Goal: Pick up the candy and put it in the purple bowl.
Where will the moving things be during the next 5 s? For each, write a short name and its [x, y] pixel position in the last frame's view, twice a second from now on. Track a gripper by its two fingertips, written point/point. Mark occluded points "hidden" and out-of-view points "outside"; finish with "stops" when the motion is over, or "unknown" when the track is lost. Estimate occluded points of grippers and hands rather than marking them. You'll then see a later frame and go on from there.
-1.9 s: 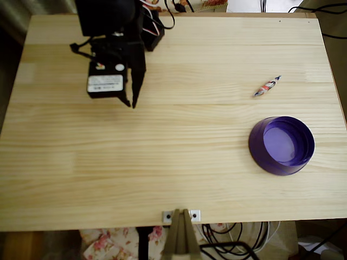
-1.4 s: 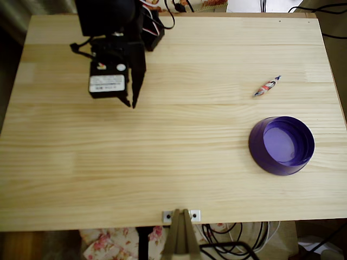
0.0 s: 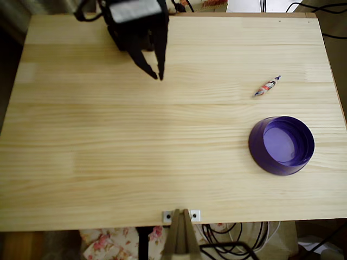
gripper: [160, 80]/[160, 80] [176, 79]/[176, 79] [199, 65]/[199, 65] [216, 50]/[215, 51] [231, 49]/[230, 49] [249, 56]/[248, 56] [256, 65]/[255, 65] [267, 64]/[263, 64] [276, 65]/[264, 63] [274, 70]/[257, 67] [274, 70]/[257, 67]

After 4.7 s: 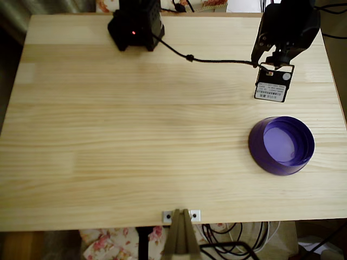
gripper: [274, 70]/[256, 67] [275, 72]/[258, 69] [283, 78]/[266, 76] [278, 81]/[262, 78] [274, 82]/[257, 79] [274, 83]/[255, 79] [281, 81]/[260, 77] [284, 79]/[262, 75] [286, 84]/[264, 81] [277, 89]/[256, 86] [278, 92]/[271, 91]

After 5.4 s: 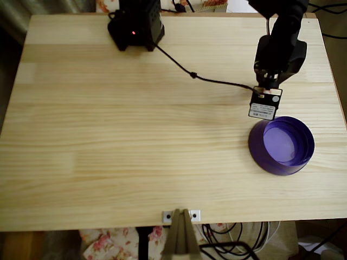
wrapped candy: [268, 88] [265, 83] [264, 80] [269, 84] [283, 91] [296, 104] [314, 118] [312, 131] [283, 143] stops
gripper: [271, 88]/[265, 87] [262, 83]/[257, 81] [266, 83]/[260, 81] [268, 86]/[262, 85] [289, 84]/[283, 86] [301, 100]/[295, 104] [311, 116]/[307, 121] [310, 128]/[306, 133] [307, 130]/[297, 141] [305, 123]/[305, 123] [287, 104]/[287, 104]

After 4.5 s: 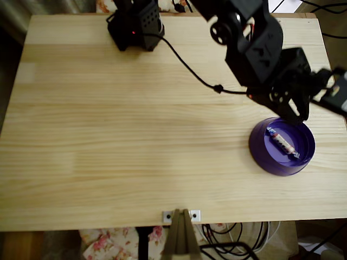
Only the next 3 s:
gripper: [305, 123]/[305, 123] [287, 104]/[287, 104] [206, 97]/[206, 97] [163, 103]/[163, 103] [136, 113]/[136, 113] [137, 108]/[137, 108] [137, 108]/[137, 108]

